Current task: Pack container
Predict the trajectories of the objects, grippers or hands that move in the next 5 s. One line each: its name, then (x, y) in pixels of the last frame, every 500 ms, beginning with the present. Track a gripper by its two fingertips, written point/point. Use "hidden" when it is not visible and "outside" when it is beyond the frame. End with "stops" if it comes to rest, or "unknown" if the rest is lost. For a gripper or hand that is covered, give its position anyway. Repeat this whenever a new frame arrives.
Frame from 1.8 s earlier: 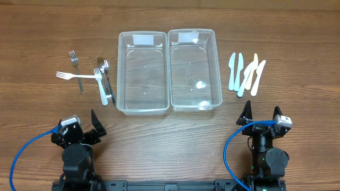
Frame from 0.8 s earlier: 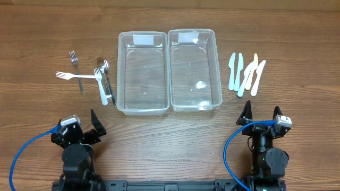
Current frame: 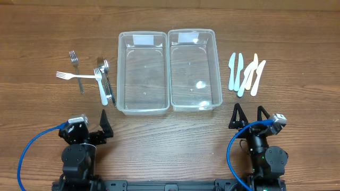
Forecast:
robot's left gripper: (75, 116)/(103, 111) (72, 103)/(102, 99) (73, 74)/(104, 70) (78, 76)/(108, 73) stops
robot's right gripper: (237, 105)/(259, 107) (241, 99)/(264, 105) (245, 66)/(271, 76) (238, 66)/(262, 75) (246, 73)/(268, 82) (243, 75)/(260, 81) (249, 68)/(266, 75) (249, 74)/(262, 80) (249, 75)/(262, 81) (256, 76)/(269, 83) (258, 79)/(270, 86)

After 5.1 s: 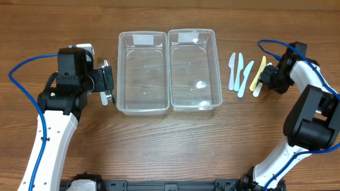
white plastic knife: (262, 79) (270, 84) (273, 86) (285, 66) (274, 56) (224, 65) (193, 72) (192, 75) (190, 77) stops
robot's right gripper: (261, 80)/(272, 87) (266, 86)/(271, 90) (268, 90)/(269, 90) (281, 69)/(282, 70) (266, 63)/(266, 63) (211, 54)/(211, 54) (192, 64)/(210, 64) (257, 39)/(277, 49) (253, 61)/(269, 70) (256, 69)/(268, 77) (253, 73)/(263, 79)

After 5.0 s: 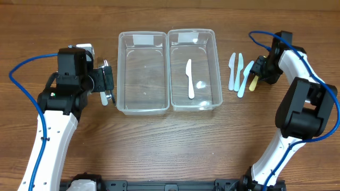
yellow plastic knife: (258, 73) (260, 75) (261, 76) (252, 50) (216, 59) (191, 75) (185, 81) (180, 86) stops
robot's right gripper: (253, 73)/(263, 79) (258, 78)/(259, 78) (260, 77)/(260, 77) (263, 55)/(263, 55) (209, 58)/(209, 58) (196, 61)/(213, 61) (255, 47)/(270, 54) (247, 73)/(257, 77) (245, 80)/(254, 84) (250, 83)/(251, 83) (251, 85)/(251, 85)

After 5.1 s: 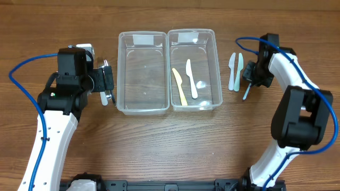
light blue plastic knife: (251, 81) (240, 60) (203, 67) (203, 86) stops
robot's right gripper: (251, 82)/(252, 83) (240, 57)/(240, 57) (194, 69)/(200, 69) (224, 43)/(241, 46) (237, 63)/(248, 67) (238, 68)/(249, 72) (238, 73)/(246, 76) (238, 73)/(246, 76) (240, 77)/(243, 78) (242, 83)/(242, 83) (244, 75)/(245, 76)

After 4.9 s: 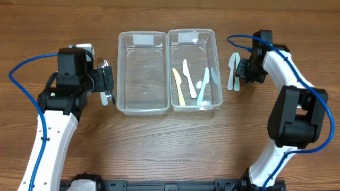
robot's right gripper: (244, 77)/(244, 77) (233, 71)/(240, 73) (235, 71)/(243, 73) (238, 75)/(239, 75) (239, 77)/(239, 77) (234, 71)/(241, 73) (230, 71)/(237, 73) (230, 81)/(237, 83) (231, 83)/(235, 84) (232, 84)/(235, 85) (232, 87)/(237, 89)

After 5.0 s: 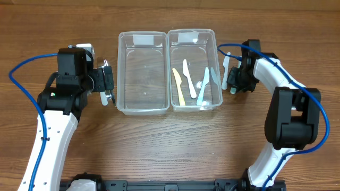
mint green plastic knife: (236, 74) (239, 74) (236, 66) (207, 51) (182, 66) (178, 69) stops
pale grey-blue plastic knife: (226, 71) (226, 71) (226, 71) (226, 71) (226, 71) (226, 71) (226, 71) (226, 71) (229, 71) (232, 71) (235, 71)
robot's right gripper: (233, 87)/(236, 89) (235, 90)/(238, 91) (240, 70)/(243, 71) (201, 62)/(204, 62) (190, 70)/(204, 70) (224, 45)/(241, 49) (229, 81)/(243, 86) (223, 83)/(237, 87) (225, 83)/(236, 86) (231, 84)/(241, 86) (232, 83)/(238, 83)

